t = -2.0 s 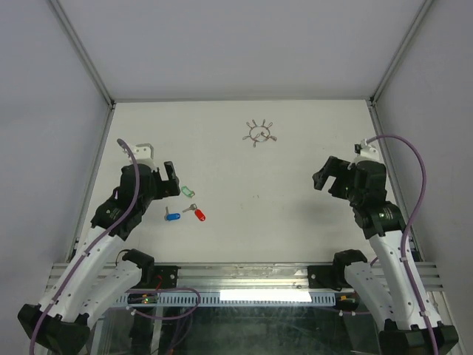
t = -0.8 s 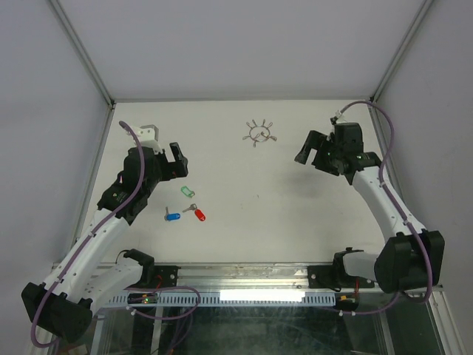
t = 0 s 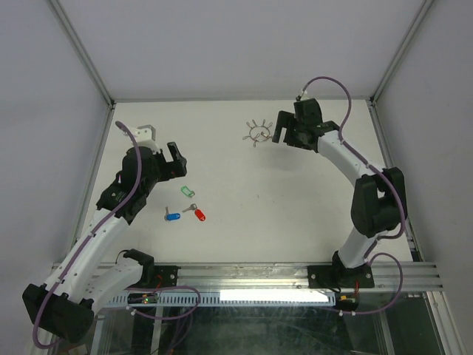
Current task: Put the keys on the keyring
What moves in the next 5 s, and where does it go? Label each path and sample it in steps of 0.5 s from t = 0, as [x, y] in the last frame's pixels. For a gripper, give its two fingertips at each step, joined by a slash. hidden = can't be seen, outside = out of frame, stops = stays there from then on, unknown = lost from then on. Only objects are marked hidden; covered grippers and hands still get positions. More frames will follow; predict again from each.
metal keyring with clips: [259, 133] [259, 133] [259, 133] [259, 133] [260, 133] [261, 135] [267, 145] [262, 177] [262, 209] stops
robot's left gripper: [158, 164]/[185, 160] [157, 165]/[183, 159] [158, 165]/[184, 160] [161, 165]/[186, 160] [161, 166]/[186, 160] [161, 165]/[186, 159] [162, 166]/[186, 160] [165, 164]/[189, 160] [168, 168]/[191, 164] stops
robot's right gripper: [274, 139]/[296, 144] [267, 129]/[287, 133] [265, 125]/[282, 128] [268, 126]/[277, 126] [271, 130]/[277, 130] [272, 132]/[276, 132] [277, 148]/[279, 147] [271, 177]/[271, 177] [271, 200]/[274, 199] [273, 193]/[277, 193] [284, 197]/[289, 200]

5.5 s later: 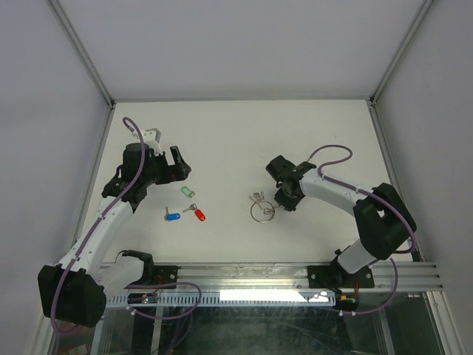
metal keyring with clips: [262, 209] [264, 207] [265, 207] [265, 206] [265, 206] [265, 206] [265, 205] [262, 202] stops
robot's left gripper: [166, 172]/[189, 168] [166, 172]/[189, 168] [166, 172]/[189, 168] [167, 172]/[190, 169] [167, 172]/[191, 169] [167, 172]/[191, 169] [167, 172]/[191, 169] [172, 167]/[195, 166] [206, 168]/[225, 179] [238, 173]/[254, 191] [250, 169]/[262, 182]
robot's right gripper: [282, 205]/[286, 207] [280, 206]/[282, 207] [280, 203]/[280, 203] [270, 196]/[280, 197] [276, 196]/[289, 204] [279, 200]/[282, 202] [280, 201]/[280, 201] [268, 191]/[268, 191] [258, 177]/[258, 177] [257, 169]/[257, 169] [256, 168]/[256, 168]

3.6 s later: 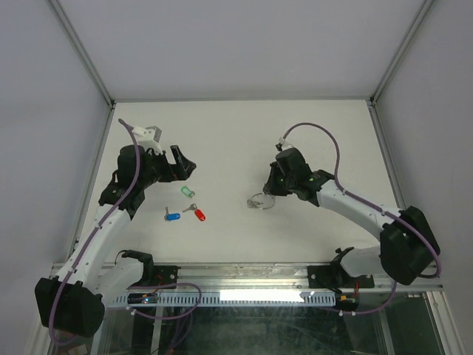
metal keyring with clips: [262, 201] [261, 200] [260, 200] [259, 199] [259, 198] [258, 197] [257, 196] [257, 196] stops
robot's left gripper: [173, 166]/[196, 165] [209, 167]/[228, 179] [240, 173]/[256, 191] [250, 169]/[262, 182] [254, 168]/[260, 175] [257, 171]/[258, 172] [251, 179]/[252, 181] stops
robot's right gripper: [265, 189]/[265, 189] [258, 177]/[258, 177] [257, 168]/[257, 168] [256, 168]/[256, 168] [254, 168]/[254, 168] [255, 167]/[259, 165] [266, 166]/[274, 164] [261, 164]/[270, 162] [264, 164]/[278, 163] [256, 171]/[266, 171] [253, 171]/[263, 171]

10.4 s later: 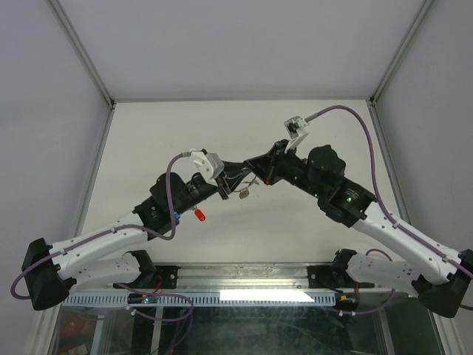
metal keyring with clips: [247, 185] [244, 184] [241, 183] [238, 182] [235, 181] [232, 180] [229, 179] [225, 178] [222, 177] [219, 176] [216, 175]
robot's left gripper: [248, 165]/[251, 169] [249, 167]/[250, 168] [248, 168]/[249, 170] [248, 169]/[249, 170] [248, 169]/[249, 170] [245, 166]/[250, 173] [246, 166]/[250, 172] [248, 167]/[250, 171] [248, 168]/[249, 170] [246, 169]/[247, 170] [237, 169]/[237, 171]
robot's right gripper: [244, 162]/[244, 162] [243, 161]/[247, 159] [246, 159]/[250, 157] [246, 160]/[249, 158] [246, 160]/[248, 159] [246, 160]/[246, 160] [245, 161]/[245, 161] [245, 161]/[245, 161] [244, 161]/[244, 161] [240, 162]/[245, 160] [254, 156]/[262, 152]

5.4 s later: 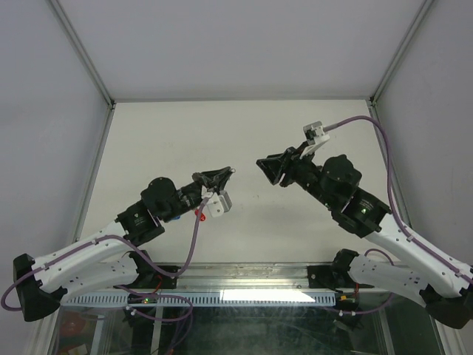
metal keyring with clips: [215, 175] [211, 179] [204, 179] [190, 174] [177, 169] [176, 170] [175, 170] [175, 170] [175, 172] [191, 175] [212, 168]
key with green tag: hidden hidden hidden hidden [188, 192] [188, 192] hidden [188, 195] [206, 192] [233, 191] [255, 181]
robot's left gripper: [231, 170]/[232, 171] [227, 168]/[228, 170] [208, 154]/[210, 155] [195, 150]/[196, 151] [177, 147]/[179, 147] [173, 148]/[175, 148] [173, 148]/[175, 149] [173, 148]/[175, 149] [170, 148]/[172, 149] [192, 153]/[193, 154] [223, 162]/[224, 163]
robot's right gripper: [258, 160]/[267, 156] [255, 177]/[263, 175] [241, 201]/[249, 200] [208, 215]/[216, 209] [190, 205]/[198, 197] [187, 201]/[193, 194] [188, 198]/[190, 196] [190, 196]/[190, 196] [202, 195]/[202, 195] [236, 184]/[236, 184] [262, 175]/[262, 175]

